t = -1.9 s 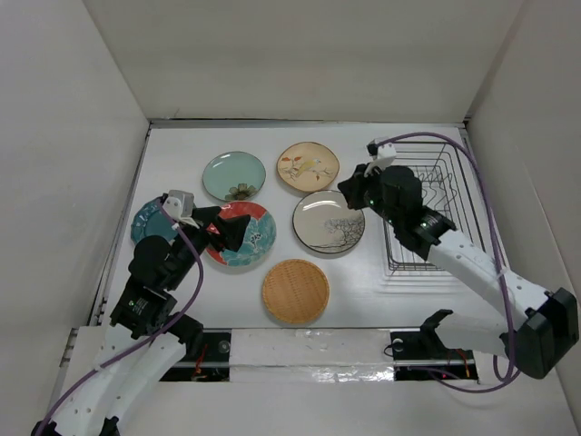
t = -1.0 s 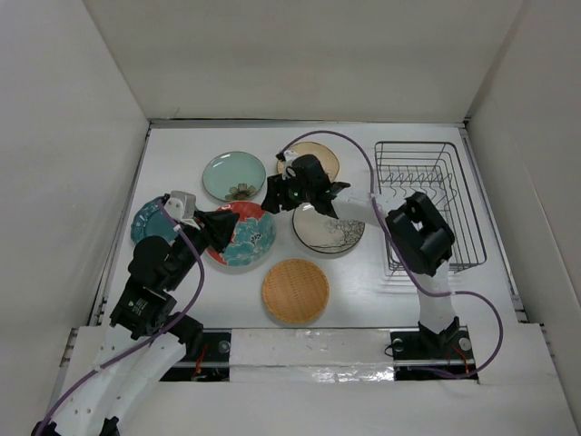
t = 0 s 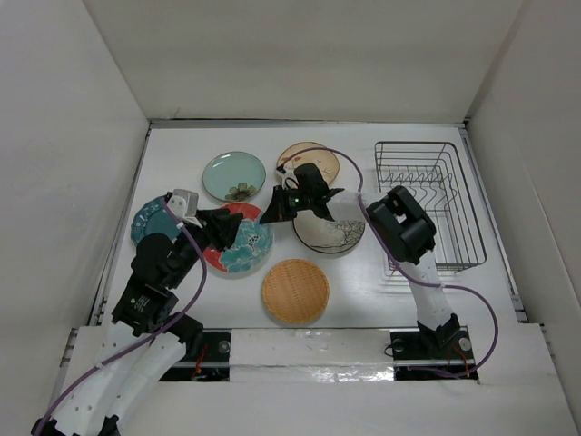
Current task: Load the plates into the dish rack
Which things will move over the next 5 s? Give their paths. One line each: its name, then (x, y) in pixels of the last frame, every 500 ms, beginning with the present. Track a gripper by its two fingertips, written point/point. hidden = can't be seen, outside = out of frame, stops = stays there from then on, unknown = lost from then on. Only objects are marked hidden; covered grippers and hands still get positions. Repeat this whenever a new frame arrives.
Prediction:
red plate with teal flower: (238, 238) (278, 199) (421, 150) (459, 159) (456, 165) (451, 173) stops
robot's left gripper: (230, 209)/(242, 212) (221, 210)/(234, 215) (209, 215)/(224, 222) (196, 221)/(211, 229) (193, 222)/(208, 229) (193, 222)/(207, 229) (204, 222)/(209, 225) (215, 216)/(221, 217) (213, 211)/(223, 212) stops
robot's right gripper: (263, 222)/(263, 222) (290, 203)/(290, 203) (450, 150)/(450, 151) (491, 159)/(492, 159) (503, 154)/(503, 154) (472, 160)/(473, 160) (467, 121)/(481, 124) (305, 161)/(311, 161) (204, 212)/(215, 212) (192, 220)/(203, 222) (191, 226)/(195, 227)

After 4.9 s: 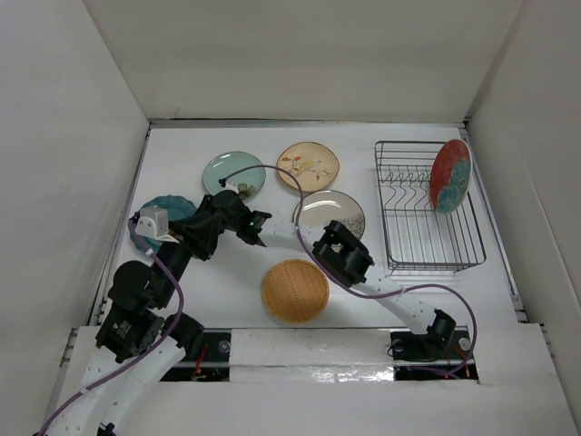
dark teal scalloped plate: (165, 224) (173, 228) (186, 227) (270, 176) (408, 139) (454, 144) (452, 154) (447, 160) (443, 173) (443, 179) (444, 179)
robot's left gripper: (210, 211)/(220, 213) (207, 212)/(217, 214) (206, 212)/(216, 214) (206, 212)/(216, 214) (207, 215)/(217, 218) (208, 216)/(218, 220) (214, 215)/(224, 219) (218, 214)/(228, 218) (220, 214)/(230, 217) (226, 212)/(236, 215) (233, 212)/(235, 212)
robot's right gripper: (188, 223)/(197, 226) (193, 225)/(193, 226) (210, 220)/(210, 220) (292, 176)/(293, 177) (456, 131)/(456, 131) (481, 136)/(482, 136) (467, 138)/(468, 138) (462, 138)/(462, 138) (446, 161)/(446, 161) (436, 149)/(456, 153) (338, 198)/(338, 198)

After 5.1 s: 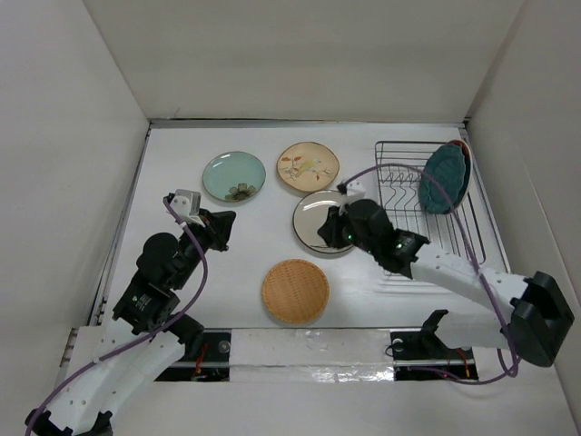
orange woven plate: (295, 291) (283, 295) (290, 263) (384, 185) hidden hidden (433, 170) (430, 176) (429, 181) stops
robot's left gripper: (233, 211)/(235, 212) (230, 210)/(238, 212) (225, 210)/(235, 213) (220, 214)/(231, 217) (215, 219)/(226, 224) (215, 220)/(226, 226) (215, 220)/(226, 226) (215, 220)/(226, 226) (215, 220)/(226, 225) (242, 216)/(244, 216) (271, 224)/(286, 223)
robot's right gripper: (320, 229)/(325, 227) (302, 275)/(314, 273) (300, 271)/(300, 271) (433, 148)/(433, 148) (471, 149)/(471, 149) (450, 149)/(450, 149) (452, 151)/(452, 151) (444, 161)/(444, 161) (435, 161)/(451, 162) (395, 176)/(395, 176) (352, 209)/(356, 208)

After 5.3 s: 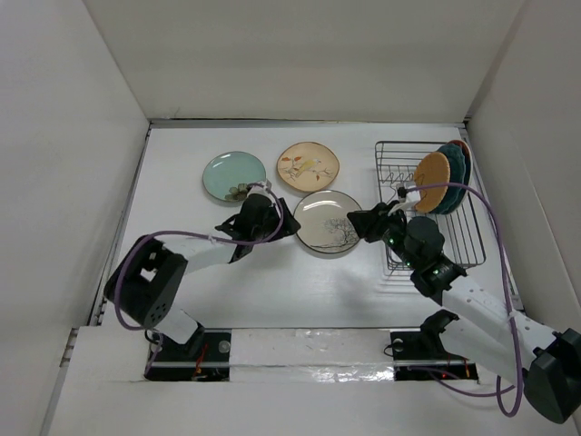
grey plate with tree pattern: (329, 222) (330, 221) (318, 227) (304, 230) (289, 226) (293, 228) (297, 217) (346, 184) (425, 147) (439, 157) (427, 173)
robot's left gripper: (284, 229)/(299, 224) (300, 226)/(307, 223) (298, 229)/(300, 228) (273, 228)/(275, 227) (256, 226)/(258, 226) (259, 224)/(261, 224) (252, 214)/(255, 214) (216, 199)/(241, 206) (214, 208)/(242, 218) stops
robot's right gripper: (348, 212)/(353, 211) (346, 213)/(351, 212) (345, 213)/(353, 211) (332, 223)/(350, 220) (320, 227)/(336, 225) (308, 225)/(314, 222) (311, 217)/(311, 217) (362, 172)/(362, 172) (449, 155)/(449, 155) (459, 154)/(459, 154) (438, 175)/(439, 175)

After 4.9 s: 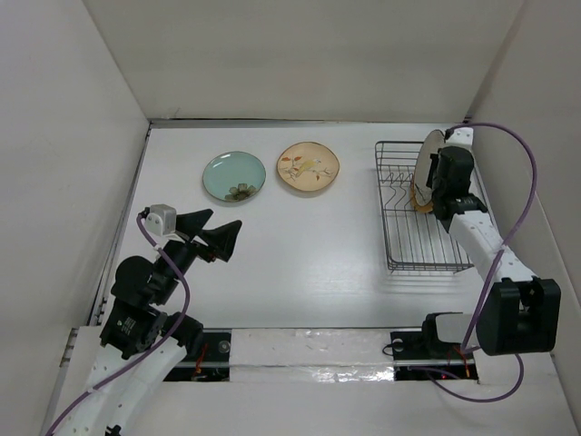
grey plate with tree pattern: (430, 169) (423, 178) stops
tan plate with bird pattern: (308, 166) (308, 166) (308, 166) (308, 166) (308, 166) (308, 166) (307, 176) (306, 187) (304, 196) (305, 201) (329, 185)
robot's left gripper: (212, 209)/(240, 220) (222, 209)/(240, 214) (243, 211)/(245, 211) (270, 201)/(277, 199) (277, 190)/(296, 181) (283, 184)/(296, 176) (292, 177)/(294, 175) (285, 184)/(287, 183) (274, 196)/(276, 195) (272, 199)/(274, 198) (254, 199)/(267, 198)
robot's right gripper: (444, 169)/(444, 169) (426, 176)/(435, 178) (417, 158)/(444, 168) (391, 184)/(391, 184) (377, 188)/(385, 187) (375, 188)/(383, 187) (375, 188)/(383, 187) (367, 190)/(387, 188) (346, 196)/(367, 196) (319, 201)/(329, 198) (325, 200)/(327, 199)

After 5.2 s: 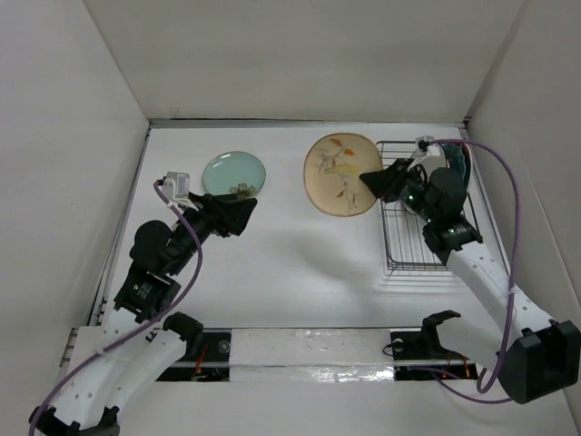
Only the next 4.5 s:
tan plate with bird pattern: (343, 174) (385, 162) (415, 161) (416, 168) (412, 173) (409, 177) stops
pale green flower plate: (234, 176) (234, 176) (234, 176) (234, 176) (234, 176) (234, 176) (234, 176) (237, 175) (243, 184) (250, 194)
robot's left gripper: (237, 194)/(255, 198) (227, 206)/(249, 213) (225, 206)/(247, 213) (229, 206)/(250, 211) (250, 212)/(252, 212) (246, 205)/(263, 199) (209, 197)/(221, 185) (217, 194)/(226, 184) (221, 193)/(223, 191) (225, 207)/(226, 205)
robot's right gripper: (362, 173)/(365, 173) (437, 155)/(443, 156) (441, 157)/(446, 157) (423, 177)/(428, 177) (405, 169)/(429, 174) (414, 175)/(416, 176) (388, 184)/(398, 183) (381, 185)/(393, 185) (379, 185)/(391, 185) (345, 197)/(366, 193)

